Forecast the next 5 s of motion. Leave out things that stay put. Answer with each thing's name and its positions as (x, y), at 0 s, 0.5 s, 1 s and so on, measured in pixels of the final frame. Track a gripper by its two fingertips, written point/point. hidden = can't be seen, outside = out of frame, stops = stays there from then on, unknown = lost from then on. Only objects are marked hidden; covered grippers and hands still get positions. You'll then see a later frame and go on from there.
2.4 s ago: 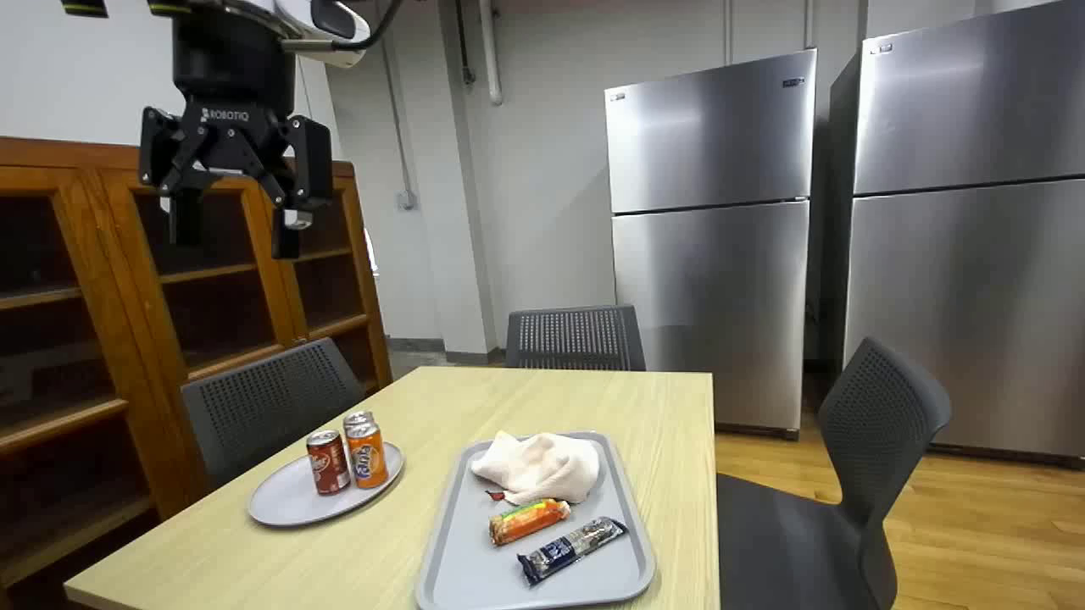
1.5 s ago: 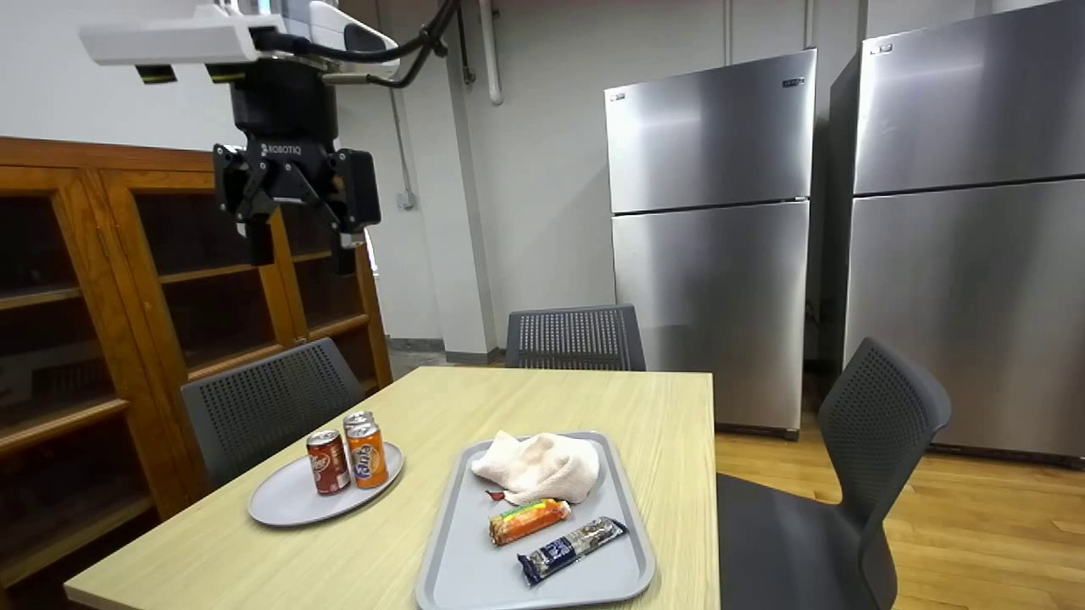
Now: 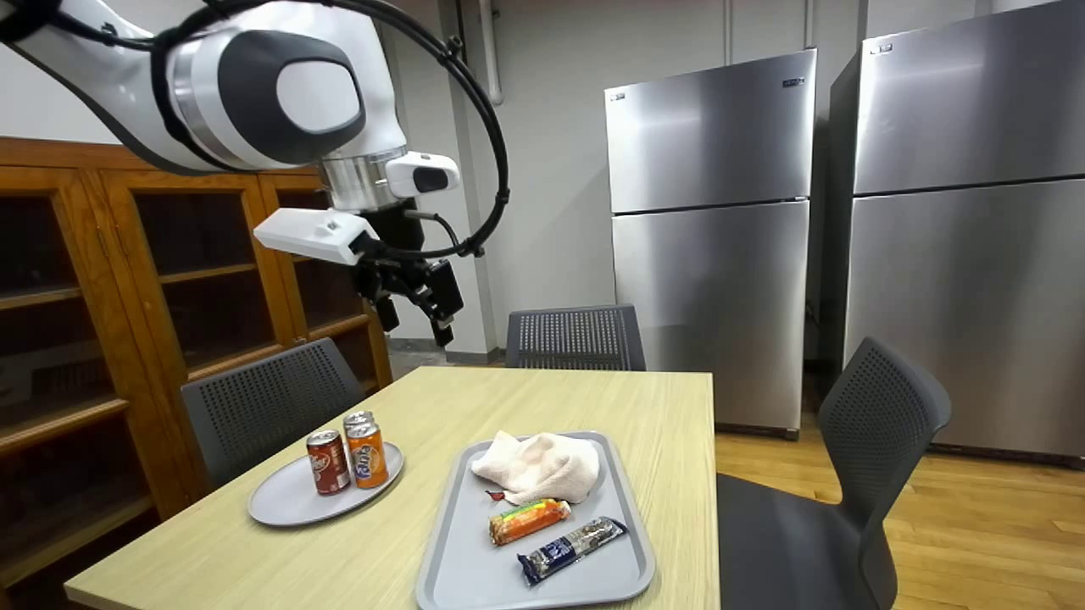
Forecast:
gripper: (447, 341)/(394, 330) (467, 375)/(420, 361) (482, 409)/(438, 393) (499, 432)/(457, 418) (522, 448)/(482, 436) (533, 450)/(495, 440) (534, 453)/(497, 442) (535, 452)/(497, 441) (531, 456)/(494, 445) (536, 460)/(500, 451) (547, 464)/(513, 455)

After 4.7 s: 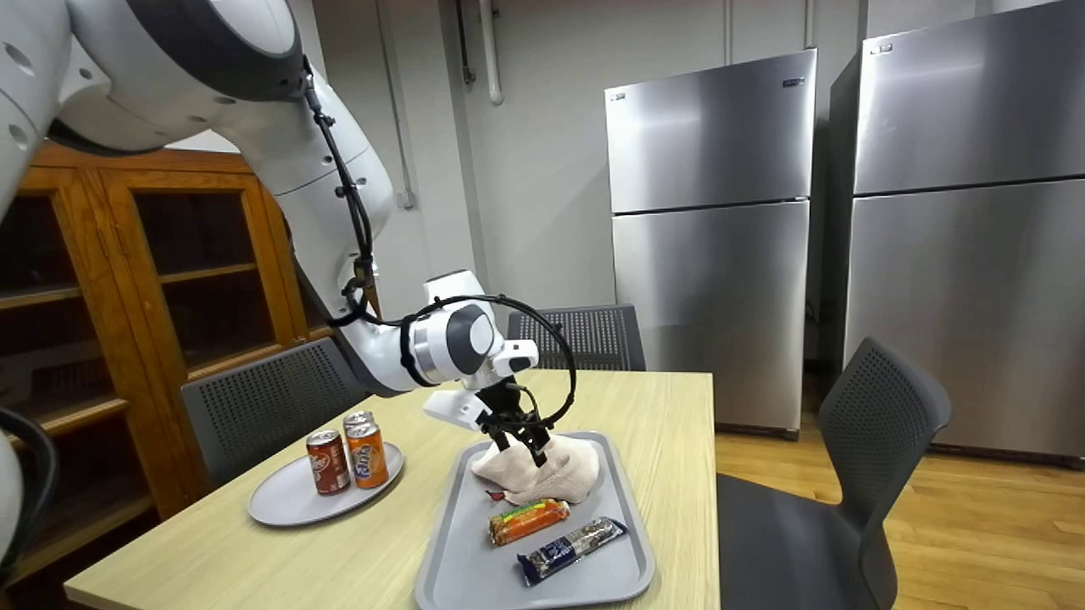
pale pink cloth: (537, 466) (538, 466) (539, 465) (540, 459) (532, 441) (513, 422) (498, 403) (483, 387) (467, 371) (460, 370) (463, 388)
gripper: (542, 462)/(507, 453) (548, 468)/(523, 462) (543, 467)/(538, 465) (539, 448)/(538, 448) (528, 409)/(527, 409) (512, 378)/(511, 378) (492, 350)/(491, 350) (474, 330)/(473, 330) (459, 312)/(458, 312) (451, 313)/(450, 313) (458, 342)/(458, 342)

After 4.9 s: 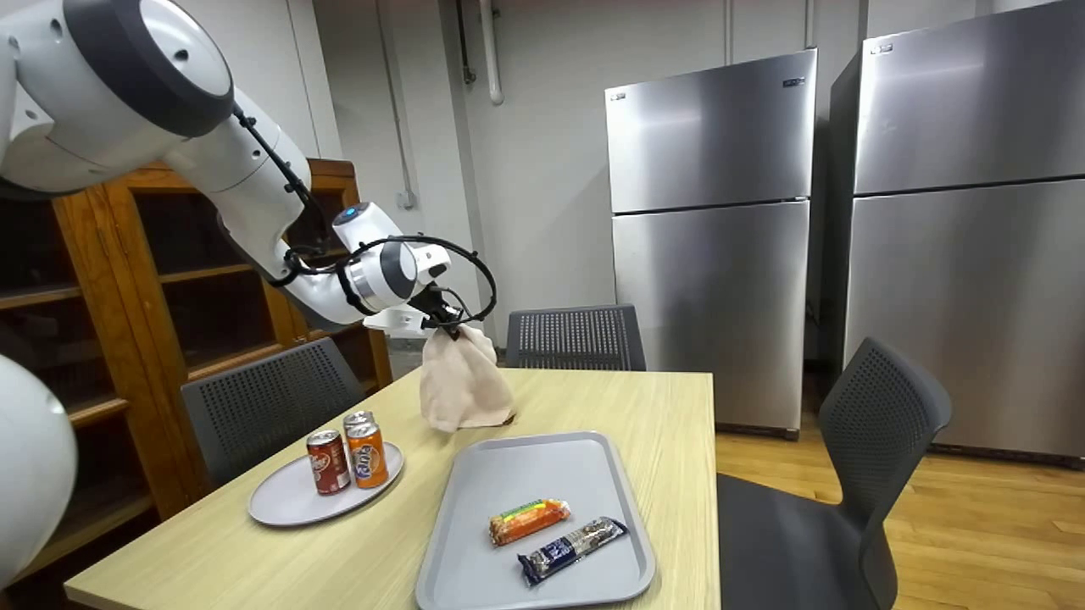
pale pink cloth: (463, 383) (463, 401) (461, 410) (464, 417) (466, 424) stops
gripper: (456, 335)/(455, 334) (463, 361)/(462, 361) (469, 377)/(466, 377) (485, 372)/(464, 372) (496, 371)/(464, 371) (498, 384)/(465, 383) (502, 405)/(468, 403) (508, 426)/(475, 421) (516, 445)/(483, 436) (522, 470)/(491, 455) (522, 497)/(493, 474)

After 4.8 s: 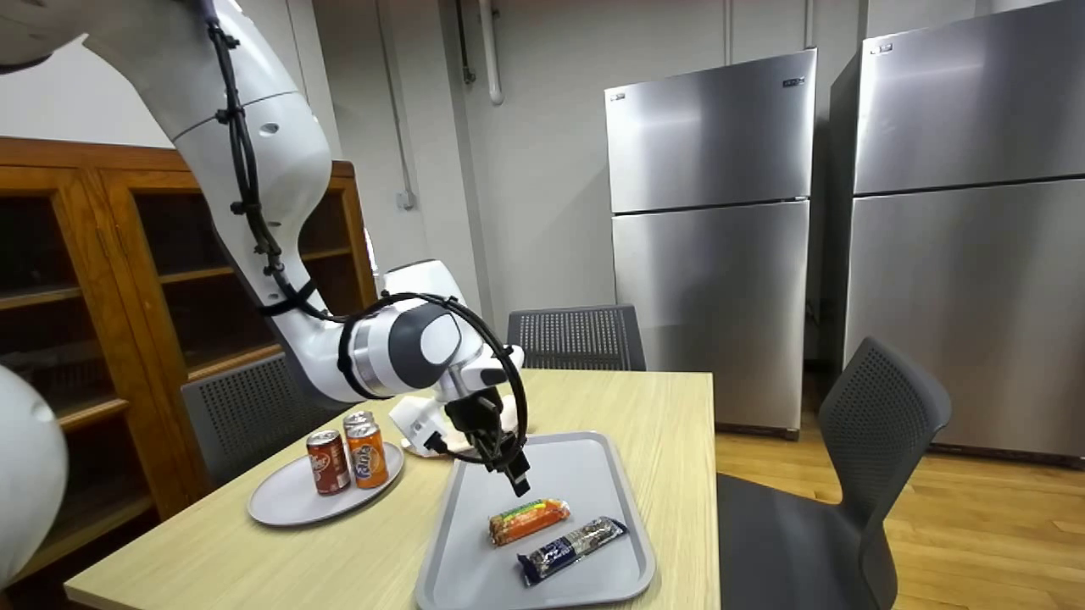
orange snack bar: (529, 520) (529, 520) (529, 518) (529, 516) (530, 512) (515, 482) (485, 464) (441, 466) (395, 475) (366, 490) (367, 506)
gripper: (524, 489)/(494, 469) (522, 507)/(494, 481) (529, 525)/(503, 497) (535, 531)/(516, 511) (535, 521)/(524, 509) (529, 488)/(517, 477) (493, 467)/(478, 460) (455, 468)/(438, 465) (408, 474)/(388, 474) (378, 489)/(358, 490) (380, 507)/(360, 509)

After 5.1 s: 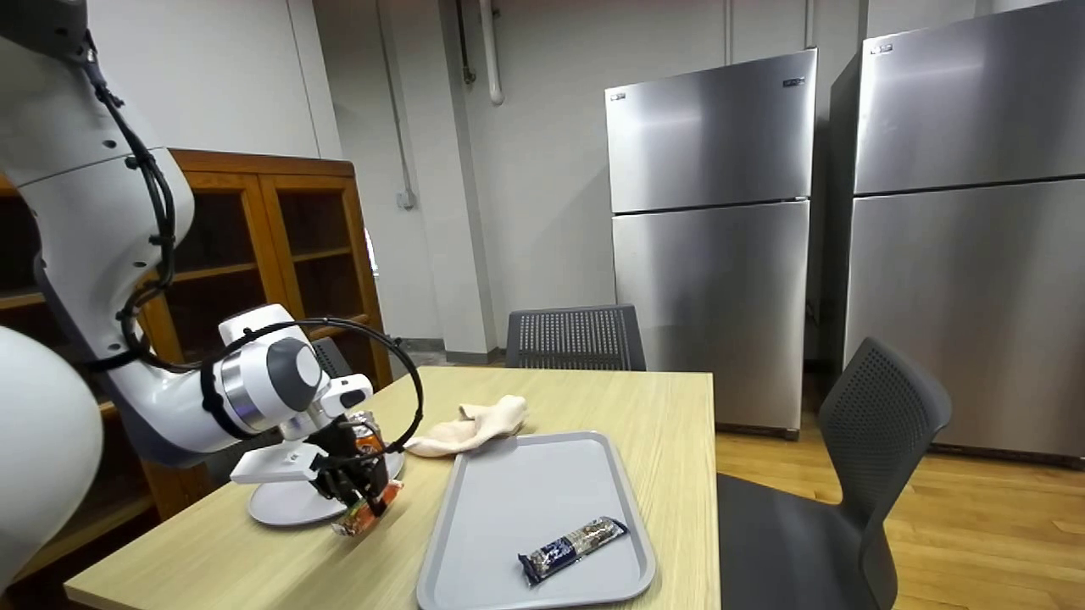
gripper: (381, 509)/(361, 511) (404, 499)/(364, 502) (449, 475)/(410, 475) (485, 469)/(449, 464) (515, 483)/(483, 470) (544, 502)/(513, 480) (565, 516)/(535, 488) (579, 529)/(550, 495) (586, 544)/(556, 506) (593, 560)/(561, 521) (593, 560)/(563, 526)

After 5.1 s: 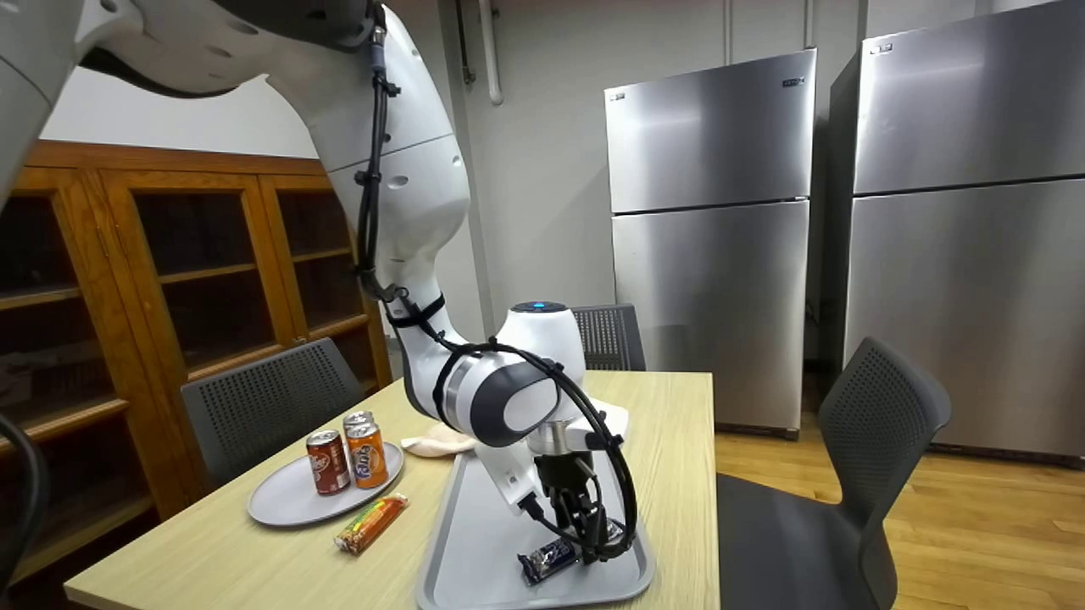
dark blue snack bar: (571, 549) (557, 527) (543, 505) (508, 478) (463, 471) (431, 479) (408, 491) (398, 512) (397, 537) (397, 547) (397, 547)
gripper: (592, 559)/(564, 528) (584, 542)/(573, 531) (559, 510)/(548, 502) (522, 481)/(509, 475) (478, 471)/(464, 466) (444, 476)/(429, 473) (420, 484)/(404, 483) (405, 504)/(388, 506) (410, 515)/(379, 520) (414, 494)/(355, 503) (387, 470)/(328, 480)

